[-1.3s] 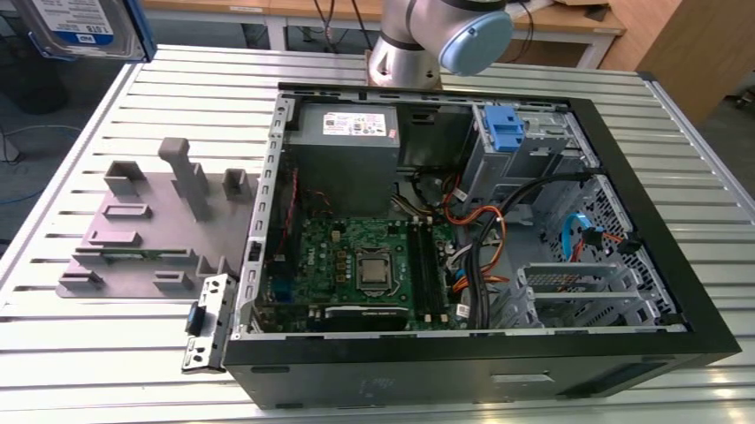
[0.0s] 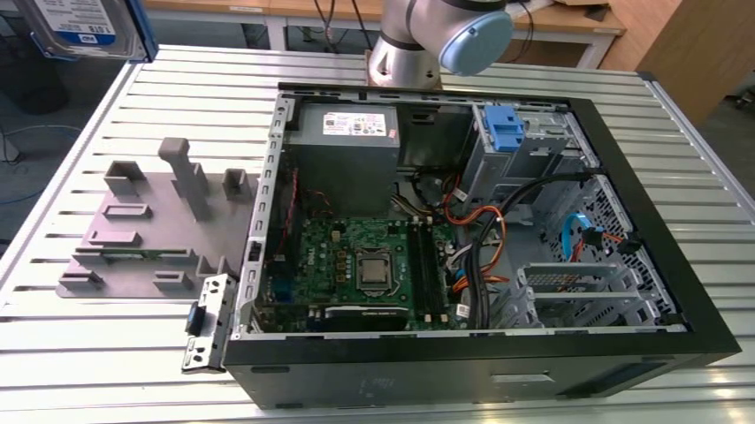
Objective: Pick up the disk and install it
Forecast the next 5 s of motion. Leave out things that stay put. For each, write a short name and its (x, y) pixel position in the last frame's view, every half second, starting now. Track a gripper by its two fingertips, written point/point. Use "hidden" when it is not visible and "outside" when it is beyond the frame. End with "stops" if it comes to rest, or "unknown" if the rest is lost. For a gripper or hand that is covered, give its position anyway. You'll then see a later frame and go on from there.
hard disk in blue caddy: (83, 12) (89, 12) (96, 12) (102, 13) (111, 13) (120, 13) (131, 14) (140, 14) (149, 14) (160, 15) (169, 15)

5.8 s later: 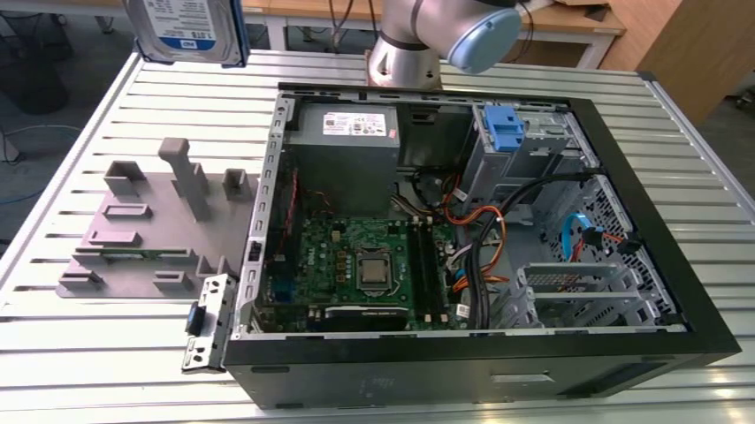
hard disk in blue caddy: (183, 15) (186, 15) (188, 15) (190, 15) (194, 16) (198, 16) (208, 16) (222, 16) (236, 16) (250, 16) (264, 16)

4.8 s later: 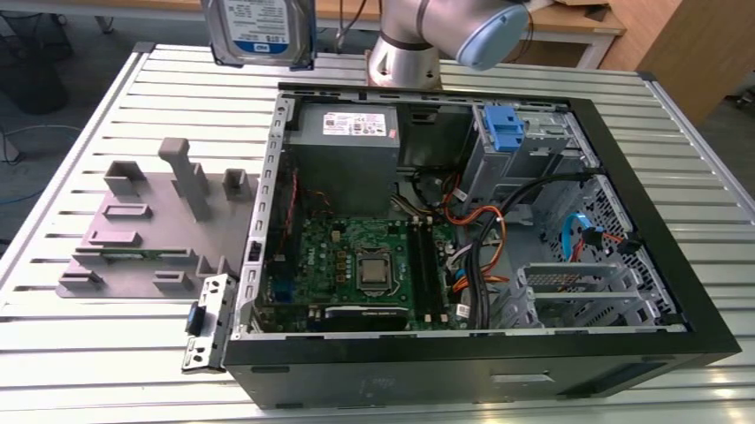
hard disk in blue caddy: (258, 16) (274, 16) (289, 17) (304, 18) (318, 18) (331, 18) (345, 18) (358, 18) (364, 18) stops

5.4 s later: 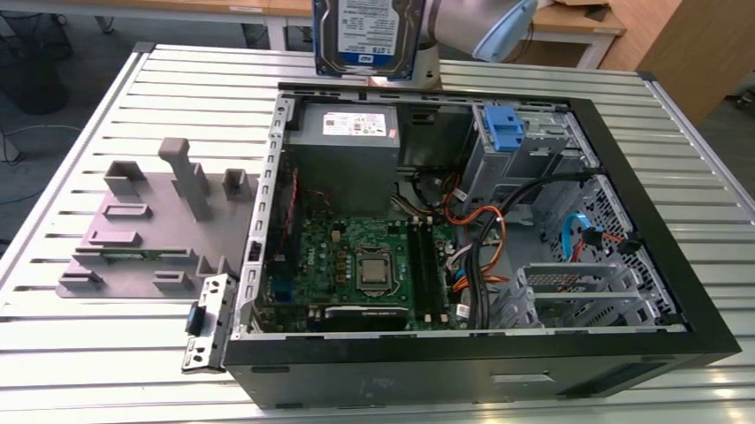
hard disk in blue caddy: (368, 20) (369, 21) (370, 23) (372, 25) (372, 27) (373, 29) (373, 31) stops

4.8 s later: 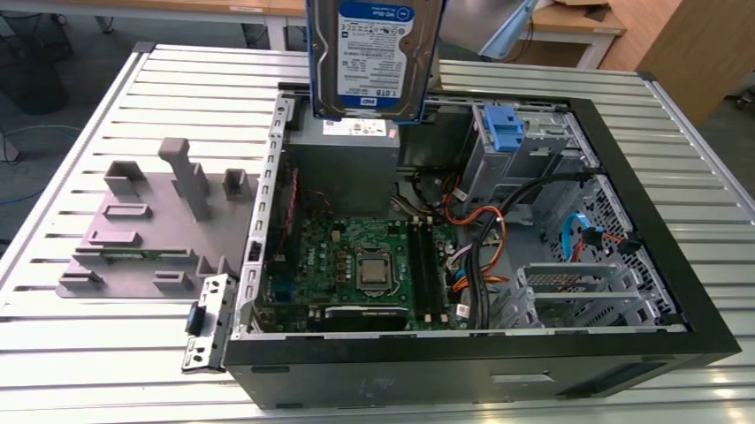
hard disk in blue caddy: (374, 35) (374, 36) (374, 37) (374, 37) (374, 37) (374, 37) (375, 41) (376, 48) (377, 59) (378, 71) (379, 82)
black robot gripper: outside outside outside outside outside outside outside (382, 11)/(382, 1) (383, 20)/(383, 9) (384, 33)/(384, 20) (386, 45)/(386, 30)

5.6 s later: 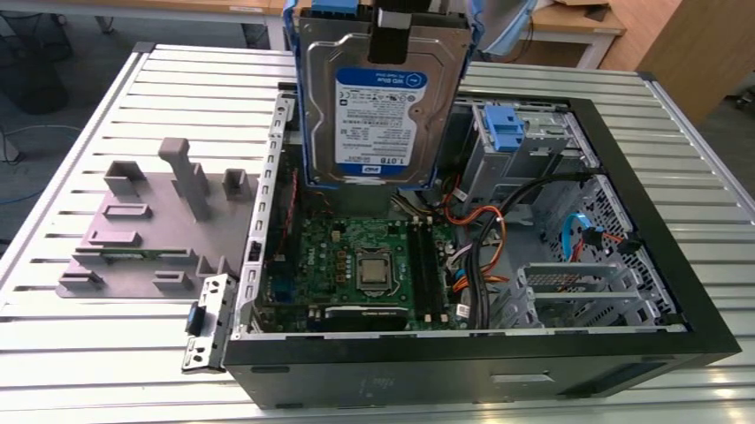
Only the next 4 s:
hard disk in blue caddy: (380, 97) (383, 107) (396, 111) (416, 113) (447, 116) (478, 118) (505, 119) (529, 120) (547, 122)
black robot gripper: (387, 60)/(387, 42) (389, 73)/(389, 55) (404, 78)/(403, 59) (428, 80)/(426, 61) (463, 84)/(459, 65) (498, 87)/(493, 68) (530, 90)/(523, 71) (557, 92)/(549, 73) (578, 95)/(569, 76)

